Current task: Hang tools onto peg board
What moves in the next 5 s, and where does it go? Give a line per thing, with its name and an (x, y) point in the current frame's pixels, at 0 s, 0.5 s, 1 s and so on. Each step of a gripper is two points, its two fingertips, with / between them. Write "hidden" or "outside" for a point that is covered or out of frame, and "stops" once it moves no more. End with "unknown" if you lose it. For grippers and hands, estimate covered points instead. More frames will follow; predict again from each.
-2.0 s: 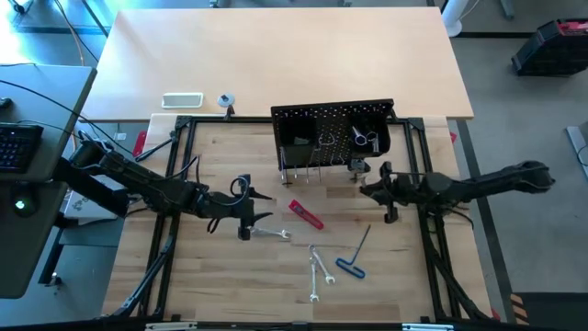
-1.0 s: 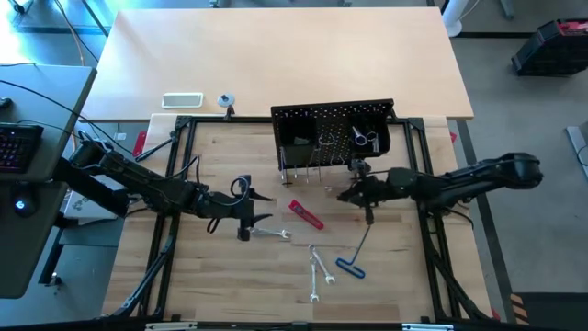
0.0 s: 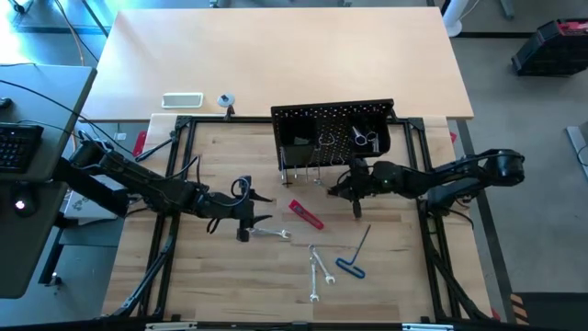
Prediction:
large silver wrench: (271, 233) (271, 233) (271, 233) (271, 233) (271, 231) (272, 231) (273, 232) (275, 235) (276, 238) (278, 239) (281, 240)
robot's left gripper: (272, 202)/(272, 215) (272, 203)/(271, 215) (266, 217)/(263, 229) (265, 233)/(261, 243) (267, 229)/(264, 240) (263, 221)/(260, 231) (263, 228)/(263, 229) (270, 232)/(270, 232) (270, 232)/(270, 232) (269, 233)/(266, 243) (270, 238)/(269, 239)
robot's right gripper: (327, 192)/(327, 191) (328, 186)/(328, 185) (329, 182)/(330, 179) (328, 187)/(329, 181) (327, 200)/(328, 194) (328, 217)/(328, 210) (326, 228)/(325, 220) (318, 233)/(318, 225) (295, 245)/(295, 237) (288, 244)/(288, 237) (285, 239)/(286, 232)

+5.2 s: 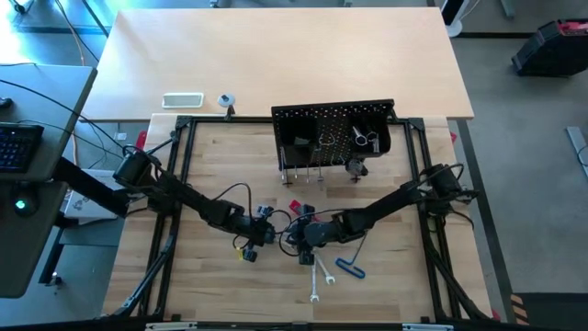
large silver wrench: (281, 240) (281, 239) (280, 236) (280, 235) (280, 236) (279, 234) (282, 228) (285, 221) (285, 217) (282, 215) (278, 214)
robot's left gripper: (270, 238)/(270, 239) (273, 238)/(273, 239) (272, 236)/(272, 236) (273, 236)/(273, 236) (273, 236)/(273, 236) (273, 235)/(273, 235) (265, 215)/(263, 224) (256, 201)/(255, 211) (252, 194)/(251, 205) (270, 204)/(269, 216) (277, 203)/(277, 213)
robot's right gripper: (286, 240)/(286, 232) (283, 243)/(283, 236) (283, 242)/(283, 235) (283, 241)/(284, 234) (280, 243)/(281, 237) (281, 240)/(281, 239) (285, 243)/(285, 243) (288, 232)/(288, 232) (289, 213)/(290, 213) (278, 211)/(279, 211) (278, 210)/(278, 210)

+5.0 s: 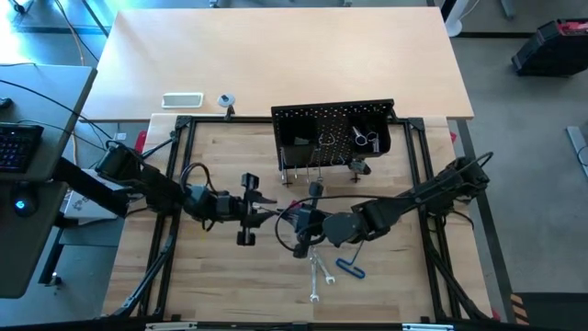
large silver wrench: (277, 214) (278, 216) (280, 215) (283, 200) (294, 197) (301, 196) (303, 191) (304, 186) stops
robot's left gripper: (278, 204)/(277, 213) (278, 213)/(278, 215) (282, 214)/(282, 214) (294, 198)/(294, 198) (303, 199)/(303, 199) (314, 196)/(314, 196) (312, 190)/(312, 190) (311, 186)/(311, 186) (309, 180)/(309, 181) (309, 180)/(310, 182) (308, 175)/(311, 180)
robot's right gripper: (278, 210)/(278, 210) (277, 212)/(277, 212) (282, 217)/(283, 215) (315, 224)/(317, 217) (325, 225)/(327, 218) (331, 227)/(333, 220) (331, 226)/(334, 219) (331, 226)/(334, 219) (331, 225)/(333, 218) (331, 229)/(334, 222) (332, 231)/(335, 224)

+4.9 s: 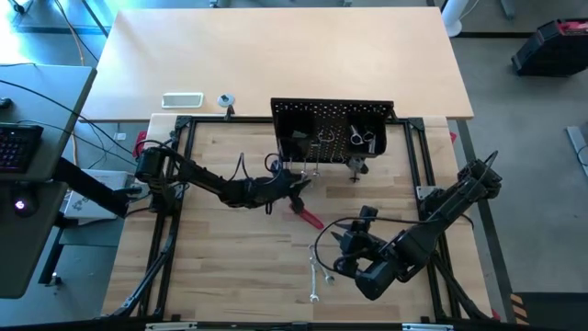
large silver wrench: (303, 182) (308, 188) (313, 193) (317, 198) (318, 198) (317, 199) (315, 203) (312, 208) (310, 213) (309, 220) (308, 228)
red utility knife: (306, 214) (306, 214) (306, 214) (306, 214) (306, 214) (306, 214) (306, 215) (305, 216) (304, 220) (303, 226) (301, 232)
robot's left gripper: (308, 176)/(310, 180) (308, 176)/(312, 183) (306, 182)/(310, 188) (304, 182)/(308, 189) (299, 198)/(301, 205) (290, 208)/(292, 215) (292, 206)/(293, 213) (292, 205)/(293, 212) (292, 208)/(292, 215) (292, 214)/(291, 221) (295, 216)/(294, 223)
robot's right gripper: (332, 231)/(335, 224) (333, 232)/(336, 225) (338, 228)/(341, 221) (342, 228)/(345, 222) (349, 239)/(352, 233) (335, 224)/(338, 219) (323, 201)/(326, 196) (321, 204)/(323, 199) (321, 222)/(321, 221) (322, 228)/(323, 224) (320, 230)/(320, 230)

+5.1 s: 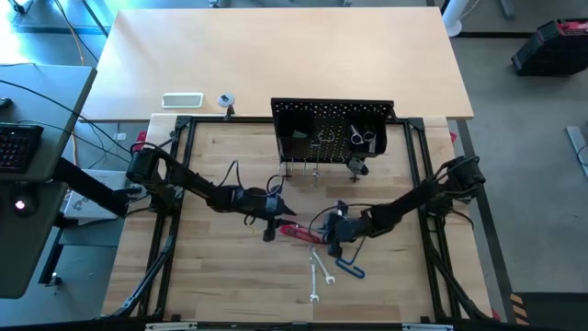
robot's left gripper: (296, 216)/(295, 223) (298, 221)/(296, 228) (306, 224)/(305, 231) (306, 219)/(305, 226) (300, 229)/(298, 236) (303, 219)/(301, 229) stops

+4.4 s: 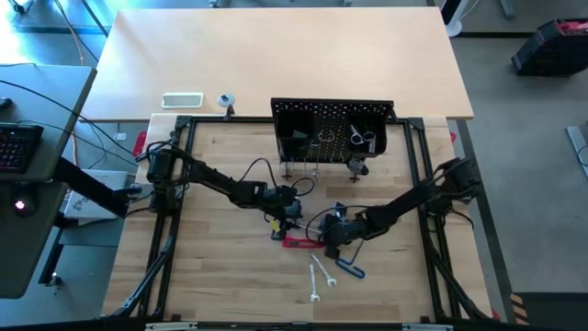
large silver wrench: (306, 228) (304, 226) (303, 225) (303, 226) (298, 214) (290, 193) (289, 185) (289, 176) (290, 168) (290, 167) (304, 172)
robot's left gripper: (301, 219)/(299, 228) (301, 220)/(299, 229) (300, 220)/(298, 225) (298, 224)/(298, 224) (297, 216)/(297, 216) (288, 195)/(288, 195) (286, 185)/(286, 185) (287, 180)/(287, 180) (287, 171)/(287, 172) (288, 170)/(288, 171) (285, 162)/(290, 172)
robot's right gripper: (317, 235)/(318, 228) (315, 228)/(315, 227) (312, 229)/(312, 229) (313, 230)/(313, 229) (322, 224)/(324, 218) (330, 219)/(332, 213) stops

